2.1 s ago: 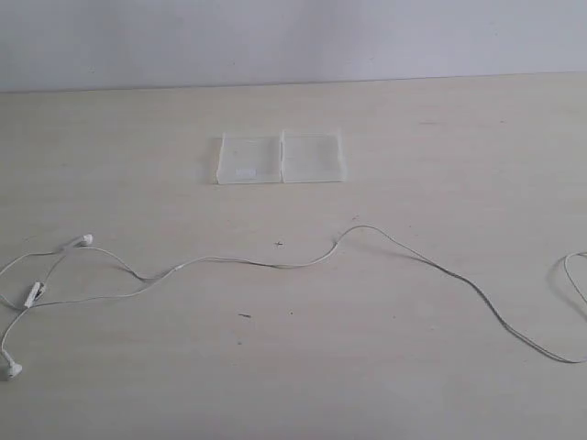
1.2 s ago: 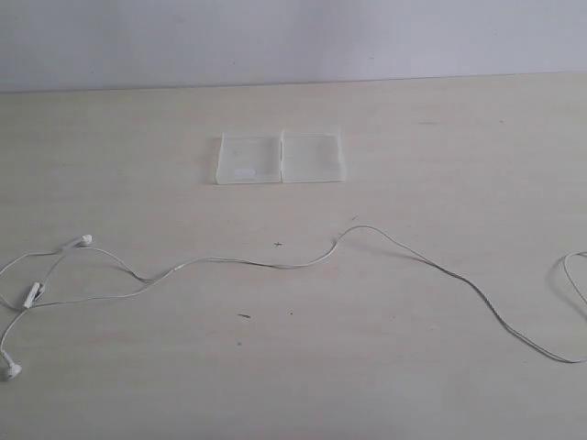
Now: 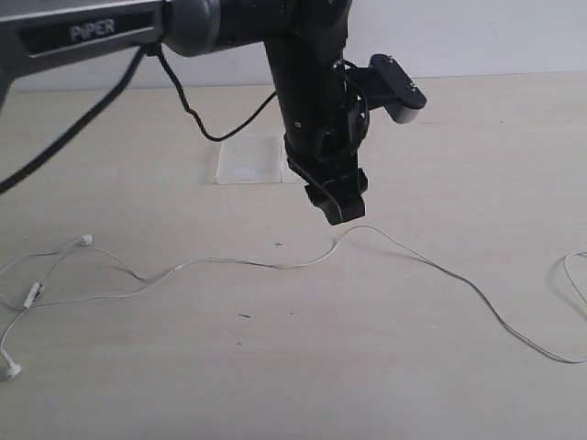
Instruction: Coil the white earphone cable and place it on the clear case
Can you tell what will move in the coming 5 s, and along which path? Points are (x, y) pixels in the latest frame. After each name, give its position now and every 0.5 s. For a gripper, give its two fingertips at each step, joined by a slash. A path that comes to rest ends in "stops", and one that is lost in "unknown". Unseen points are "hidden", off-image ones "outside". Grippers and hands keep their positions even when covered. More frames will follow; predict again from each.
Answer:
white earphone cable: (268, 280) (268, 280) (268, 280) (268, 280) (268, 280) (268, 277) (270, 263) (272, 230) (273, 189) (253, 169) (248, 168)
robot's left gripper: (326, 185)/(343, 223) (328, 222)/(347, 257) (330, 227)/(350, 261) (329, 227)/(352, 265) (321, 241)/(342, 277) (325, 256)/(326, 257) (330, 217)/(331, 218) (353, 107)/(354, 108) outside outside outside

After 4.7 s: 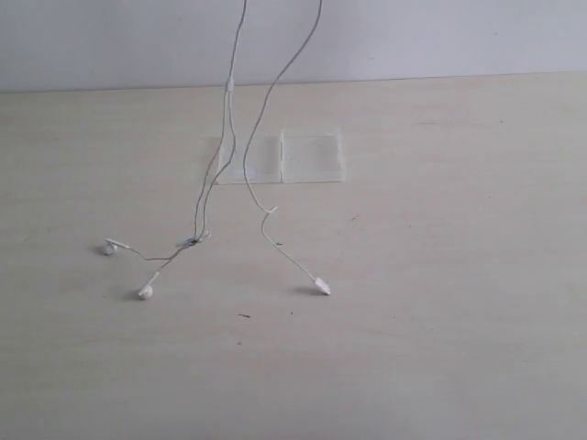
white earphone cable: (231, 169) (262, 167) (283, 169) (298, 170) (296, 166) (294, 168) (291, 171) (289, 174) (288, 174) (282, 174) (282, 174)
robot's right gripper: outside outside outside outside outside (366, 30)/(376, 9) (302, 115)/(315, 54) (214, 110)/(236, 38) (216, 135)/(238, 86) (223, 135)/(242, 97) (231, 127)/(248, 93)

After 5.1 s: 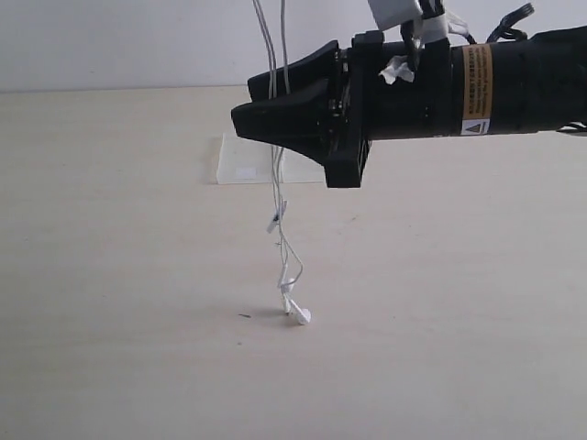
white earphone cable: (282, 174) (281, 172) (281, 170) (302, 143) (304, 110) (319, 106) (321, 100) (320, 102) (319, 105) (322, 101) (305, 113)
robot's left gripper: outside outside outside outside outside (227, 109)/(228, 110) (253, 155)/(254, 156) (246, 176)/(284, 202) (224, 167)/(279, 200) (232, 95)/(296, 122) (205, 48)/(270, 93)
robot's right gripper: (233, 127)/(250, 94) (240, 117)/(256, 87) (253, 102)/(253, 101) (288, 60)/(289, 59) (317, 25)/(318, 24) outside outside outside outside outside outside

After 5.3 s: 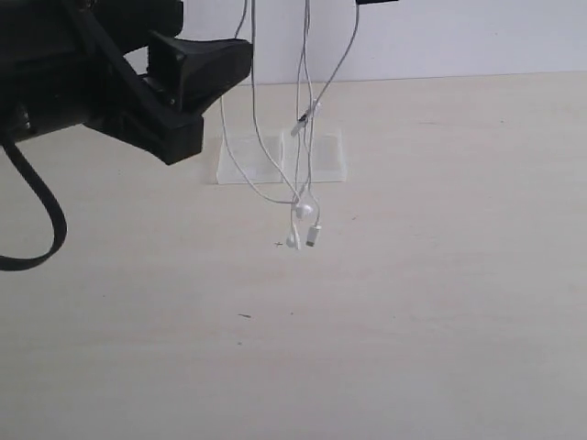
white earphone cable: (290, 124) (295, 115) (261, 127) (262, 135) (255, 142) (251, 140) (240, 132) (245, 130) stops
robot's left gripper: (187, 12)/(255, 56) (211, 20)/(252, 61) (193, 72)/(213, 102) (201, 84)/(218, 129) (217, 90)/(232, 142) (218, 86)/(233, 138) (274, 109)/(290, 161) (290, 129)/(308, 175) (292, 145)/(297, 159) (290, 146)/(298, 169) (279, 137)/(288, 161)
robot's right gripper: outside outside outside outside (238, 9)/(238, 9) outside outside outside outside outside outside

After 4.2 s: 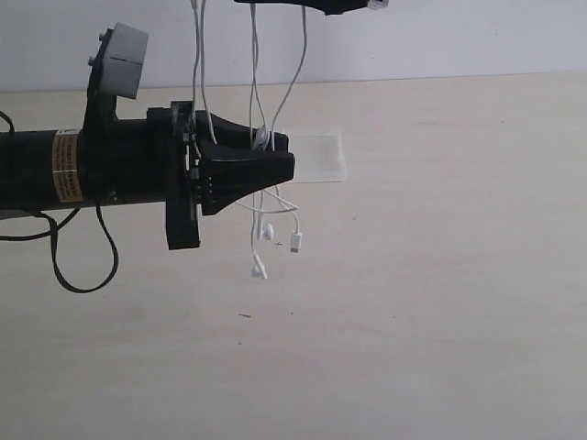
white earphone cable: (249, 137) (247, 134) (245, 132) (249, 132) (257, 128) (257, 130) (238, 127) (217, 110) (224, 120) (232, 120) (237, 116)
robot's left gripper: (291, 147)/(299, 169) (290, 145)/(298, 168) (257, 123)/(275, 164) (271, 131)/(289, 176) (293, 131)/(312, 174) (301, 136)/(307, 149) (286, 137)/(288, 141) (226, 78)/(229, 81) (228, 82)/(230, 86) (232, 39)/(234, 42) (238, 16)/(240, 18)
robot's right gripper: outside outside outside outside outside outside outside (260, 0)/outside (265, 39)/(282, 33) (252, 50)/(278, 38) (258, 99)/(287, 76)

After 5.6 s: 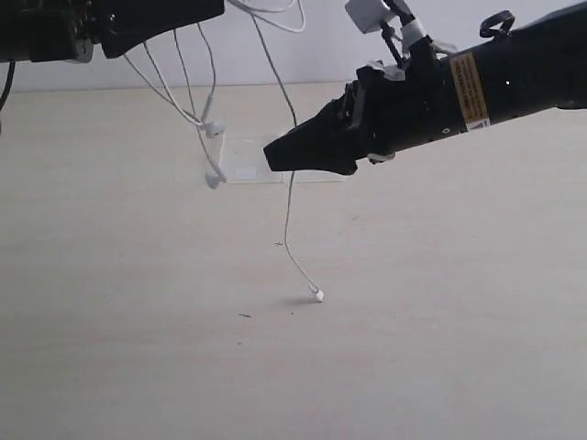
white earphone cable: (233, 103) (235, 100) (243, 101) (256, 105) (251, 112) (243, 120) (239, 115) (243, 101) (251, 96) (255, 90) (251, 78)
robot's left gripper: outside (239, 36)/(240, 39) (269, 72)/(270, 76) (274, 67)/(275, 71) (274, 66)/(275, 69) (274, 64)/(275, 68) (274, 64)/(275, 68) (274, 64)/(275, 68) (285, 75)/(286, 78) (286, 56)/(287, 59) (279, 28)/(280, 30)
robot's right gripper: (266, 159)/(289, 141) outside outside outside outside outside outside outside outside (229, 3)/(247, 1) (206, 5)/(259, 4)

